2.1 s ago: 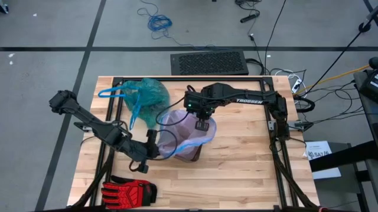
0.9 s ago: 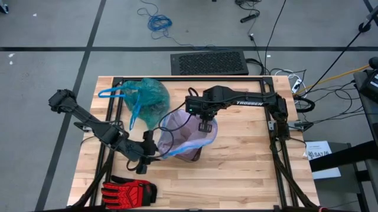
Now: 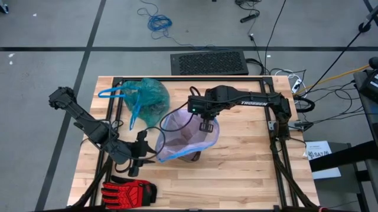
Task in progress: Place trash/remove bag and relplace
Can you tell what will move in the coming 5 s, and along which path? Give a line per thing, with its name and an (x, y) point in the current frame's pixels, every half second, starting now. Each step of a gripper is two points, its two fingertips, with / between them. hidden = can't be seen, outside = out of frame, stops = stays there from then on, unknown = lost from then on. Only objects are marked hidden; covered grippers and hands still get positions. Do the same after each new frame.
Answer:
purple trash bag with blue drawstring: (187, 135) (188, 134) (188, 134) (187, 134) (187, 135) (186, 136) (183, 136) (180, 135) (177, 135) stops
small brown trash bin: (185, 143) (185, 143) (185, 143) (184, 143) (183, 144) (182, 144) (180, 145) (178, 145) stops
robot's left gripper: (157, 154)/(155, 162) (156, 151)/(155, 159) (156, 151)/(155, 158) (156, 150)/(155, 158) (152, 129)/(153, 137) (162, 110)/(164, 117) (168, 112)/(168, 118) (171, 110)/(171, 111) (170, 111)/(170, 111) (173, 115)/(173, 115) (173, 118)/(173, 118)
robot's right gripper: (205, 114)/(205, 114) (206, 110)/(206, 110) (214, 105)/(214, 105) (208, 117)/(208, 117) (208, 117)/(208, 117) (207, 118)/(207, 118) (207, 120)/(207, 120) (207, 123)/(207, 123) (207, 124)/(207, 124) (208, 124)/(208, 124) (213, 131)/(213, 131)

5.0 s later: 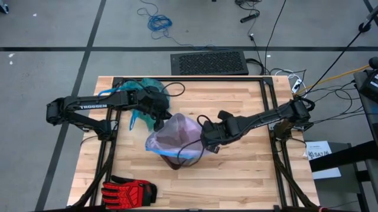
purple trash bag with blue drawstring: (177, 138) (181, 140) (180, 144) (180, 147) (180, 147) (180, 147) (180, 148) (180, 153) (181, 154) (183, 153) (187, 148)
small brown trash bin: (177, 147) (176, 149) (176, 150) (177, 151) (177, 151) (177, 151) (177, 152) (179, 154) (180, 154) (181, 153) (185, 149)
robot's left gripper: (173, 118)/(173, 118) (173, 118)/(173, 118) (172, 118)/(172, 118) (173, 116)/(173, 116) (173, 116)/(173, 116) (173, 116)/(173, 116) (173, 114)/(173, 114) (173, 113)/(173, 113) (174, 108)/(174, 108) (166, 107)/(166, 107) (151, 142)/(151, 142)
robot's right gripper: (213, 131)/(213, 131) (221, 128)/(221, 128) (216, 143)/(218, 139) (211, 164)/(213, 154) (211, 169)/(213, 157) (185, 150)/(185, 149) (169, 169)/(169, 169) (162, 176)/(162, 176) (163, 177)/(163, 177) (164, 175)/(164, 175) (168, 174)/(168, 174)

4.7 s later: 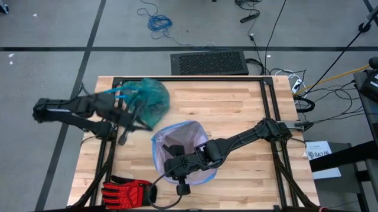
purple trash bag with blue drawstring: (184, 153) (188, 145) (189, 144) (191, 143) stops
small brown trash bin: (182, 153) (187, 147) (188, 145) (189, 145) (190, 144) stops
robot's left gripper: (155, 127)/(155, 127) (153, 146)/(153, 146) (163, 136)/(163, 136) (169, 131)/(169, 131) (169, 131)/(169, 131) (170, 131)/(170, 131) stops
robot's right gripper: (166, 175)/(166, 175) (168, 172)/(168, 172) (171, 168)/(171, 168) (176, 166)/(176, 166) (210, 169)/(210, 169) (217, 156)/(217, 156) (216, 155)/(216, 155) (220, 163)/(220, 163) (230, 128)/(230, 128) (214, 133)/(214, 133) (211, 140)/(211, 140)

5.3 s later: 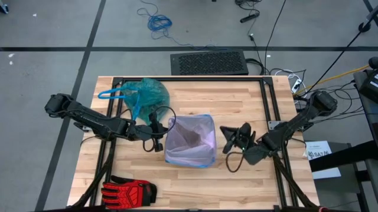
robot's left gripper: (172, 130)/(172, 130) (171, 130)/(171, 130) (170, 130)/(170, 130) (171, 130)/(171, 130) (171, 132)/(171, 132) (165, 129)/(165, 129) (156, 160)/(156, 160) (167, 158)/(167, 158) (169, 158)/(169, 158) (164, 157)/(164, 157) (167, 158)/(167, 158)
robot's right gripper: (221, 127)/(221, 127) (208, 124)/(208, 124) (206, 130)/(206, 130) (210, 137)/(210, 137) (218, 133)/(218, 133) (223, 134)/(223, 134) (222, 137)/(222, 137) (222, 136)/(222, 136) (217, 142)/(217, 142) (188, 138)/(188, 138) (184, 139)/(184, 139)

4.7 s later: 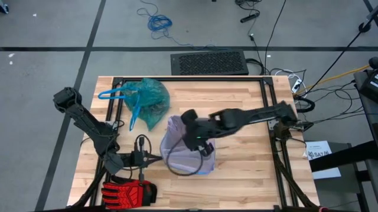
robot's left gripper: (163, 159)/(163, 159) (170, 158)/(170, 158) (170, 159)/(170, 159) (169, 160)/(169, 160) (168, 160)/(168, 160) (158, 160)/(158, 160) (170, 156)/(170, 156) stops
robot's right gripper: (186, 137)/(186, 137) (183, 138)/(183, 138) (182, 145)/(182, 145) (182, 146)/(182, 146) (183, 145)/(183, 145) (182, 145)/(182, 145) (182, 146)/(182, 146) (182, 144)/(182, 144) (181, 136)/(181, 136) (182, 140)/(182, 140) (184, 141)/(184, 141)

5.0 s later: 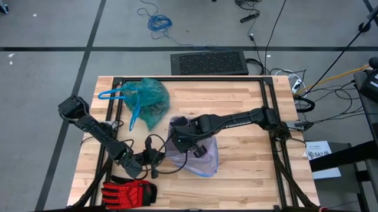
robot's left gripper: (169, 156)/(169, 156) (169, 156)/(169, 156) (169, 156)/(169, 156) (169, 156)/(169, 156) (169, 156)/(169, 156) (168, 156)/(168, 156) (168, 156)/(168, 156) (168, 156)/(168, 156) (168, 156)/(168, 156) (165, 151)/(165, 151) (169, 148)/(169, 148)
robot's right gripper: (184, 141)/(184, 141) (186, 144)/(186, 144) (185, 142)/(185, 142) (187, 143)/(187, 143) (190, 148)/(190, 148) (190, 148)/(190, 148) (190, 147)/(190, 147) (191, 151)/(191, 151) (192, 151)/(192, 151) stops

